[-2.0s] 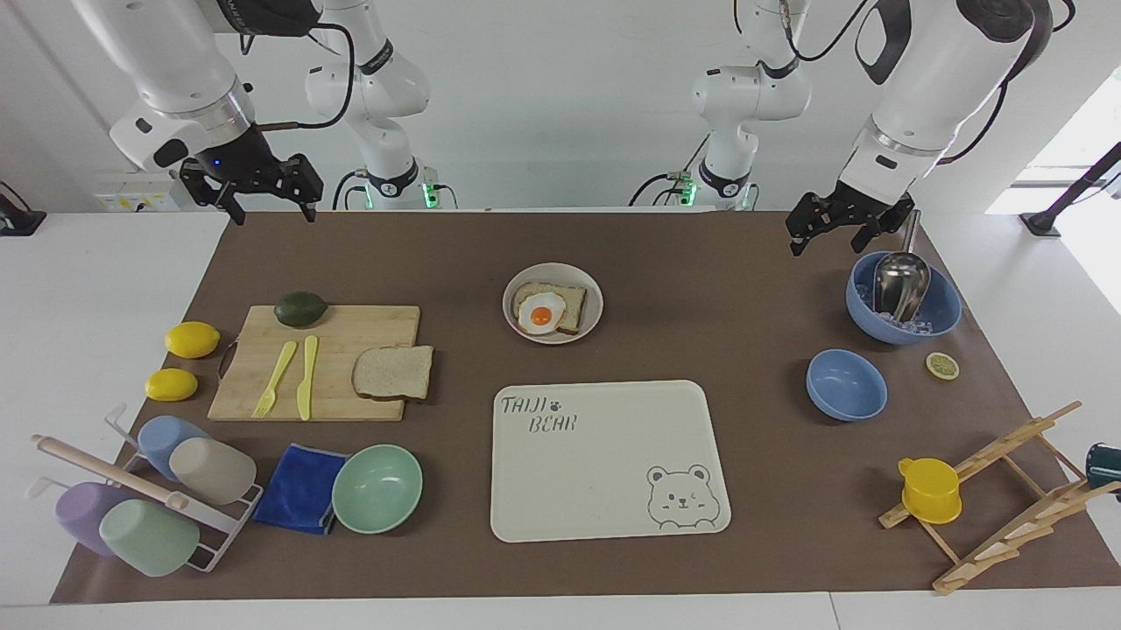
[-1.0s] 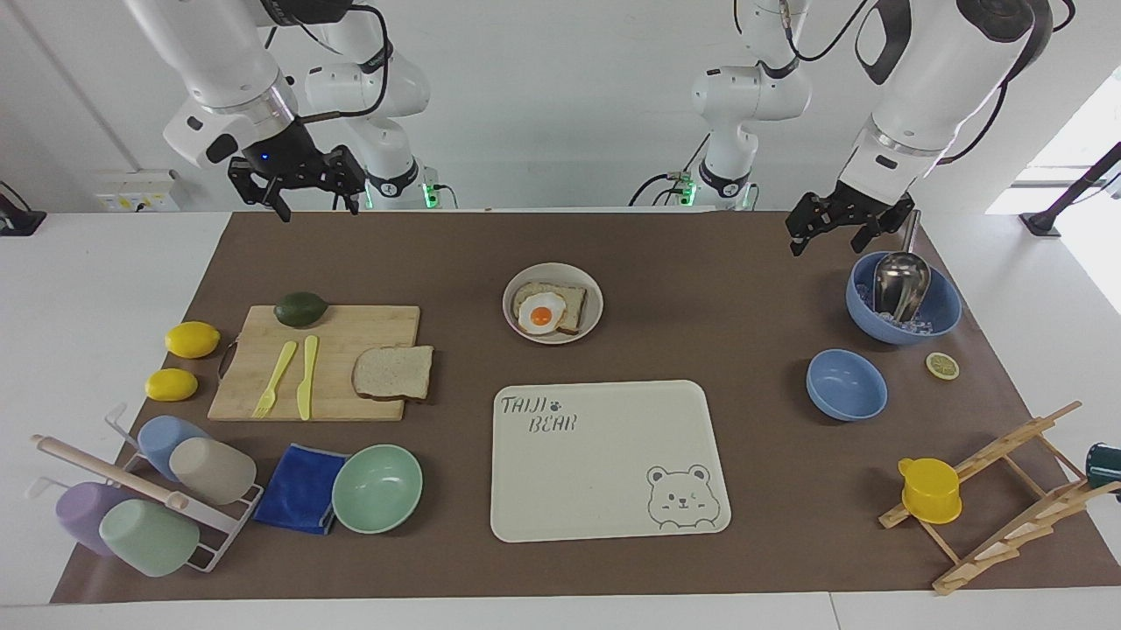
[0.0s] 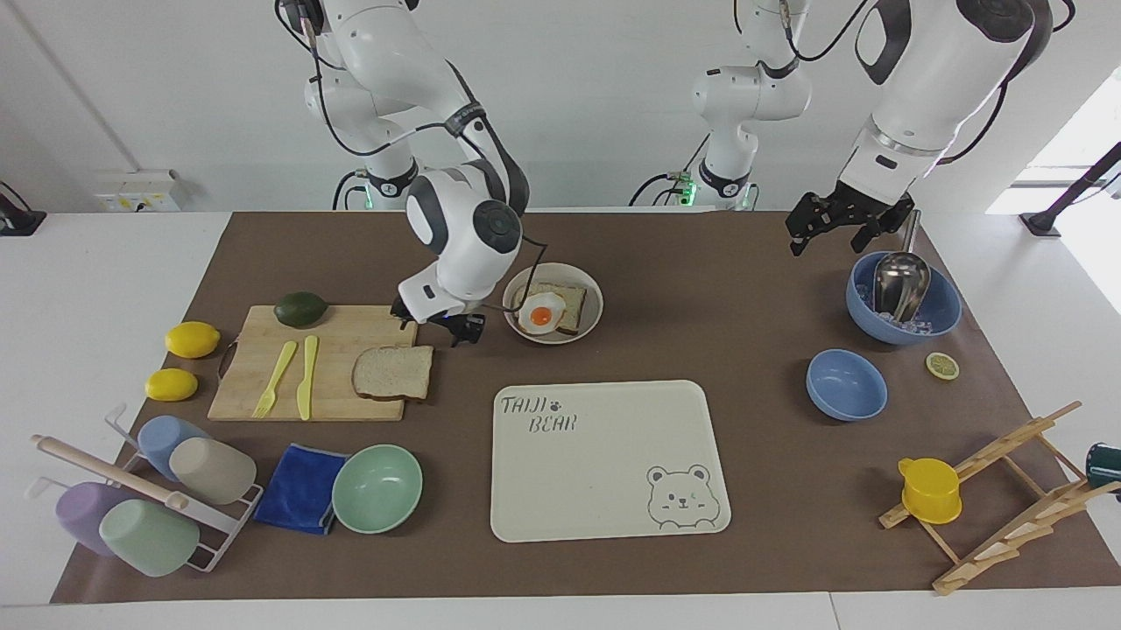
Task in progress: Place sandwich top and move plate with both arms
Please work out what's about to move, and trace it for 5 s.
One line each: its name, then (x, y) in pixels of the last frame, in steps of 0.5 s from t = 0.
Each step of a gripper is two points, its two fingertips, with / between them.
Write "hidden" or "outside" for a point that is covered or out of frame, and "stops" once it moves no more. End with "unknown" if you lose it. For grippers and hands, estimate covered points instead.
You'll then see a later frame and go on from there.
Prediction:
plain bread slice: (392, 371) (392, 371) (392, 371) (392, 371) (392, 371) (408, 356) (493, 297) (540, 295) (543, 297) stops
robot's right gripper: (406, 327)/(452, 344) (403, 341)/(447, 358) (402, 351)/(447, 365) (391, 354)/(436, 366) (395, 359)/(425, 366) (424, 339)/(431, 341) (507, 270)/(511, 271) (550, 268)/(554, 268) (552, 271)/(557, 272) (560, 274)/(564, 274) (568, 276)/(572, 277)

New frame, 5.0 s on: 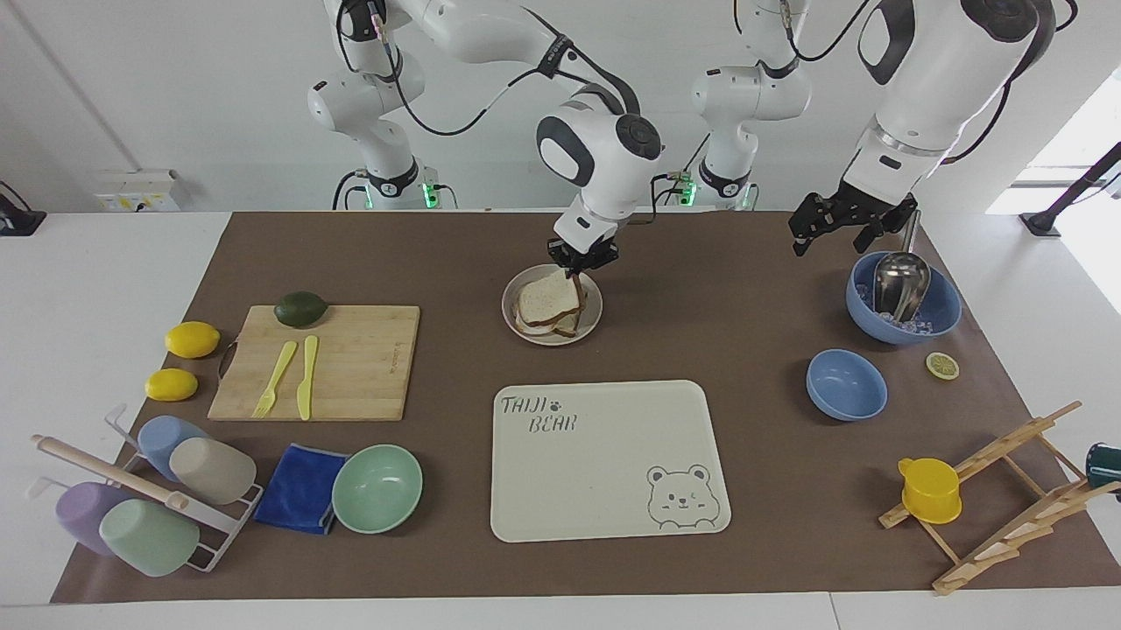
robot's left gripper: (802, 251)/(859, 247) (805, 252)/(861, 248) (801, 260)/(856, 255) (741, 278)/(791, 271) (646, 294)/(690, 286) (614, 311)/(657, 306) (597, 314)/(639, 311) (593, 313)/(633, 310) (599, 313)/(614, 313) stops
robot's right gripper: (568, 276)/(572, 277) (563, 286)/(582, 287) (544, 281)/(592, 284) (487, 261)/(540, 266) (378, 249)/(438, 256) (313, 220)/(376, 227) (302, 200)/(365, 207) (275, 196)/(338, 200) stops

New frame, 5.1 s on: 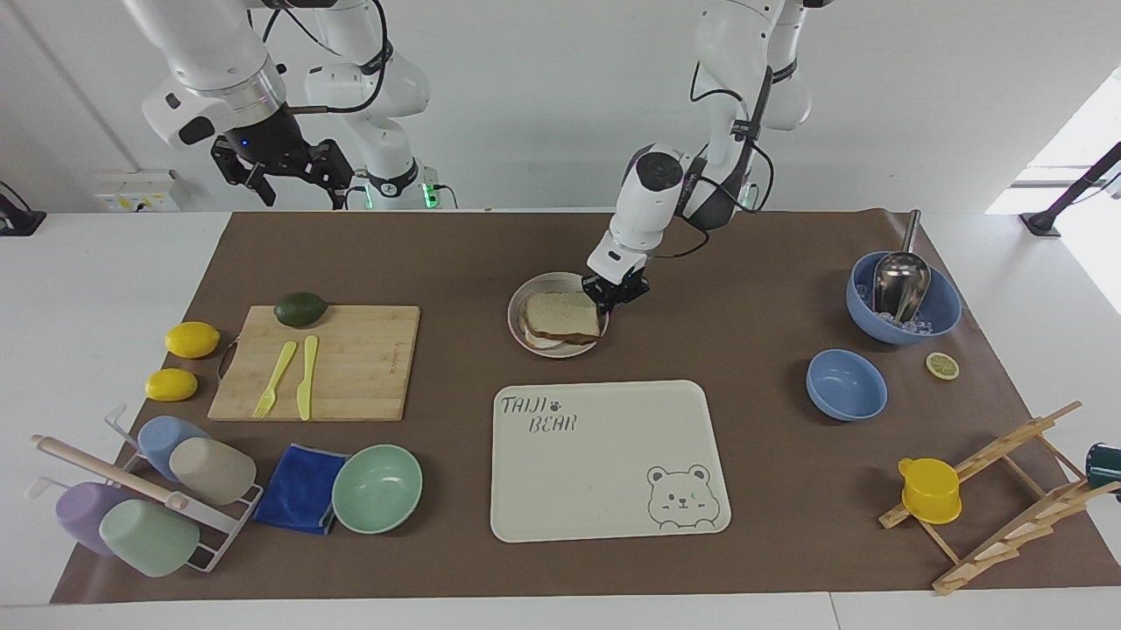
plain bread slice: (562, 317) (592, 330) (608, 357) (621, 431) (622, 458) stops
round white plate: (559, 315) (587, 328) (599, 353) (612, 426) (612, 454) stops
bread slice with fried egg: (555, 322) (583, 335) (597, 362) (610, 434) (611, 461) stops
robot's left gripper: (608, 314)/(610, 314) (643, 317)/(645, 317) (662, 349)/(664, 348) (671, 409)/(673, 408) (667, 437)/(669, 437) (666, 436)/(675, 434) (700, 439)/(746, 427) (771, 380)/(822, 366) (815, 292)/(871, 283) (793, 250)/(848, 244) (789, 241)/(846, 238)

